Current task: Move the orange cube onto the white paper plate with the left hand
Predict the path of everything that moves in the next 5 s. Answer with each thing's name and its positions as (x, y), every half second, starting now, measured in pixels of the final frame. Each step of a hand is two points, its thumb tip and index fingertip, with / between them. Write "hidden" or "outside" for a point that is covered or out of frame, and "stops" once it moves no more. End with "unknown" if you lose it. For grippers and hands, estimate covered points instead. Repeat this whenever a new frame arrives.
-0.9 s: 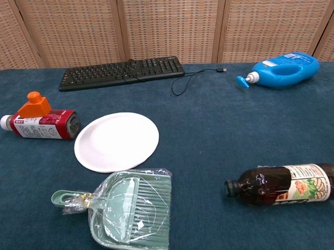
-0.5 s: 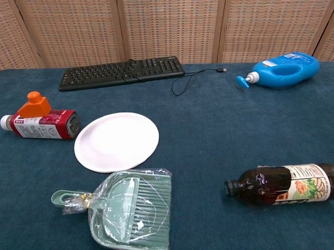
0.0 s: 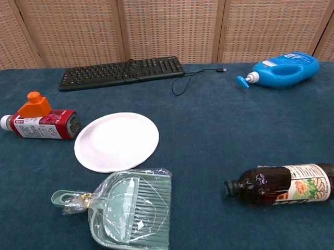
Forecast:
orange toy block: (35, 106) (35, 106) (35, 106) (35, 106) (35, 106) (35, 107) (37, 102) (49, 86) (100, 92) (132, 104) (141, 121)
left robot hand: outside outside outside (0, 89)/(15, 69) (16, 102)/(31, 83) (26, 112)/(38, 95) (32, 107)/(42, 93) (44, 91)/(55, 77) (94, 97)/(106, 82) (126, 108)/(140, 95) (135, 124)/(149, 114)

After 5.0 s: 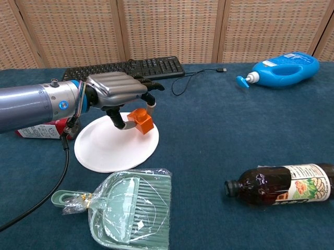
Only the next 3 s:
orange toy block: (141, 121) (152, 123) (161, 126) (167, 128) stops
left robot hand: (135, 124)/(149, 114) (147, 127)/(160, 117) (155, 129)/(169, 120) (160, 129)/(176, 119) (162, 124)/(181, 111) (156, 106)/(177, 82) (120, 80)/(144, 33)

